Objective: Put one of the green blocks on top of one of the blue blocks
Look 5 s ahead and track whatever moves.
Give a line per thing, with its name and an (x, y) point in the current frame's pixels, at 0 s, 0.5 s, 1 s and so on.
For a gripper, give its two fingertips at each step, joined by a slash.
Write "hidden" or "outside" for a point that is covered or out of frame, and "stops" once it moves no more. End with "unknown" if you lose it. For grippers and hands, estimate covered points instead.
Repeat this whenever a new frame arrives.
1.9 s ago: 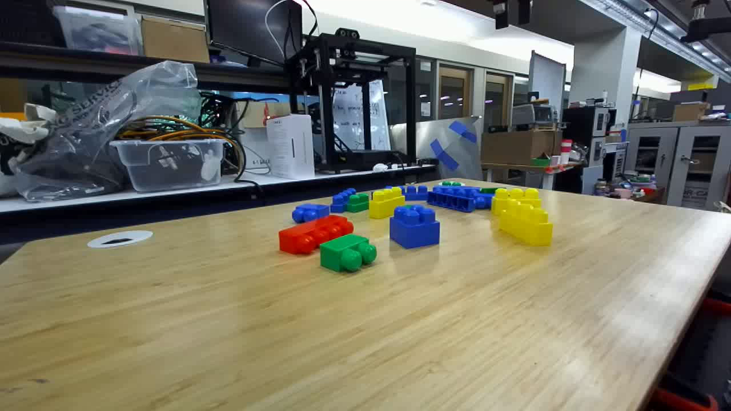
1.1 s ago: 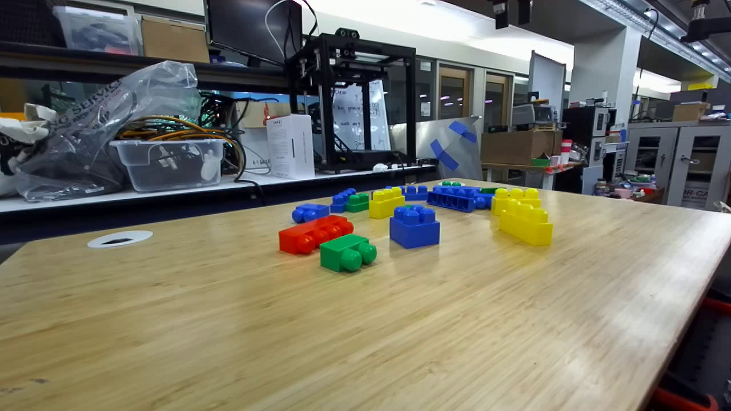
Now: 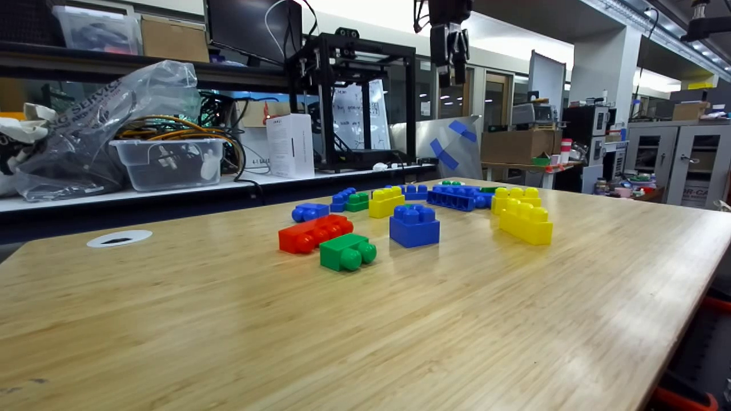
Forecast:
gripper: (459, 84)/(446, 88) (440, 109)/(430, 111) (429, 135)/(424, 137) (429, 142)/(426, 146) (429, 142)/(426, 146) (429, 142)/(426, 146) (429, 142)/(426, 146) (418, 154)/(416, 158) (409, 165)/(410, 172) (406, 179)/(409, 187) (406, 192)/(408, 201)

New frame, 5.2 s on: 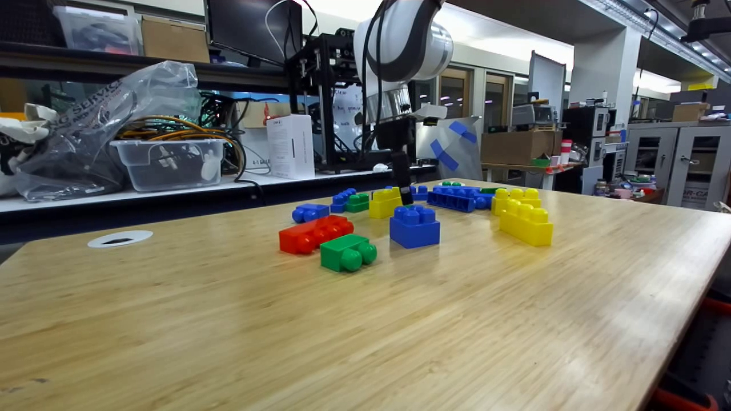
green toy block: hidden hidden hidden hidden hidden hidden hidden (404, 191) (409, 169) (417, 154) (426, 161)
gripper: (405, 193)/(408, 202) (405, 195)/(407, 204) (408, 202)/(412, 211) (411, 205)/(415, 214) (411, 206)/(416, 215) (409, 207)/(414, 216) (408, 208)/(412, 215) (397, 176)/(401, 183) (396, 145)/(404, 149) (411, 149)/(426, 149) (420, 158)/(438, 158)

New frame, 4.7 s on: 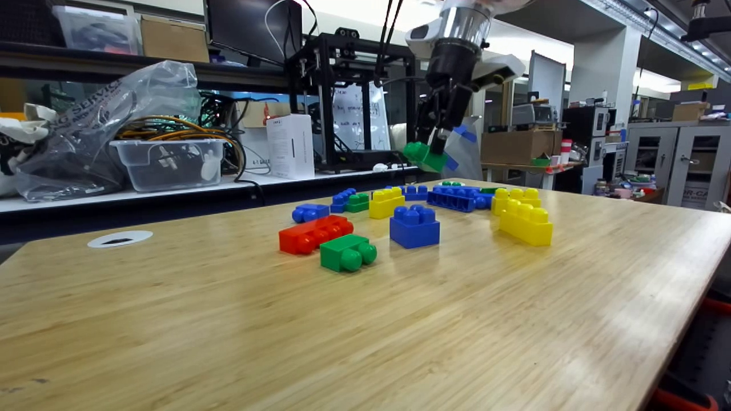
green toy block: (425, 158) (426, 165) (427, 171) (425, 182) (420, 188) (416, 181) (418, 177) (419, 182) (419, 185) (420, 186) (425, 180)
gripper: (419, 153)/(435, 154) (419, 160)/(438, 160) (419, 170)/(441, 168) (417, 181)/(439, 179) (412, 187)/(433, 186) (409, 181)/(430, 179) (409, 176)/(431, 174) (412, 184)/(434, 181) (412, 186)/(434, 183) (413, 187)/(434, 184) (417, 182)/(439, 179)

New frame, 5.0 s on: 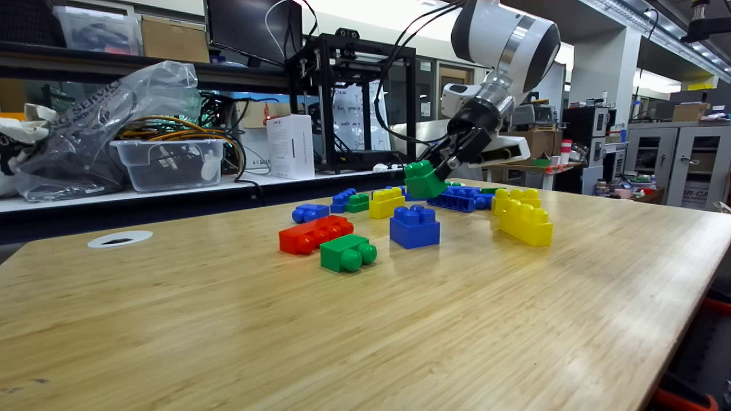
green toy block: (425, 180) (434, 175) (424, 177) (422, 184) (423, 191) (425, 196) (425, 200) (416, 192) stops
gripper: (417, 182)/(439, 179) (425, 177)/(452, 174) (418, 179)/(442, 176) (415, 186)/(436, 186) (416, 192)/(437, 193) (419, 196)/(440, 199) (418, 198)/(440, 203) (409, 189)/(430, 194) stops

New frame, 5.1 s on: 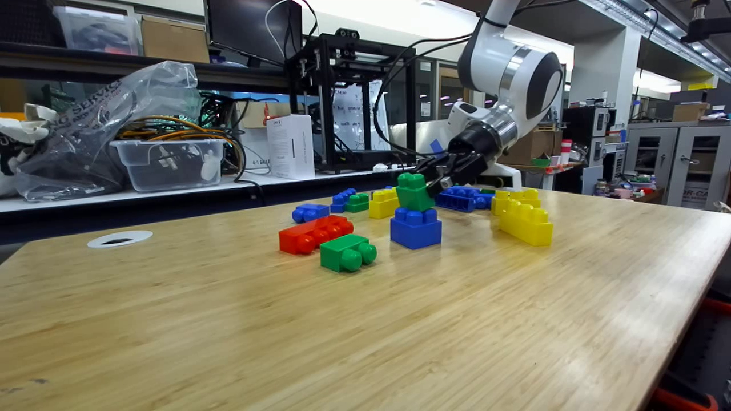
green toy block: (415, 194) (430, 202) (426, 187) (429, 190) (429, 200) (426, 202) stops
gripper: (408, 192)/(430, 195) (422, 202)/(448, 205) (417, 187)/(443, 189) (420, 189)/(446, 191) (422, 204)/(449, 205) (416, 201)/(442, 203) (415, 200)/(440, 202) (415, 202)/(444, 205) (422, 217)/(461, 221) (425, 207)/(463, 214) (414, 172)/(452, 182)

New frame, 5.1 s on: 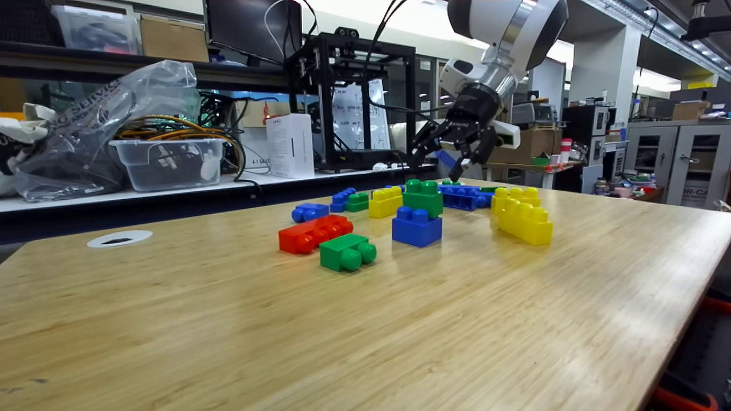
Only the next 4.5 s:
gripper: (414, 170)/(452, 181) (412, 154)/(443, 166) (412, 129)/(439, 135) (410, 120)/(423, 122) (412, 141)/(413, 141) (410, 168)/(410, 168) (409, 179)/(409, 179) stops

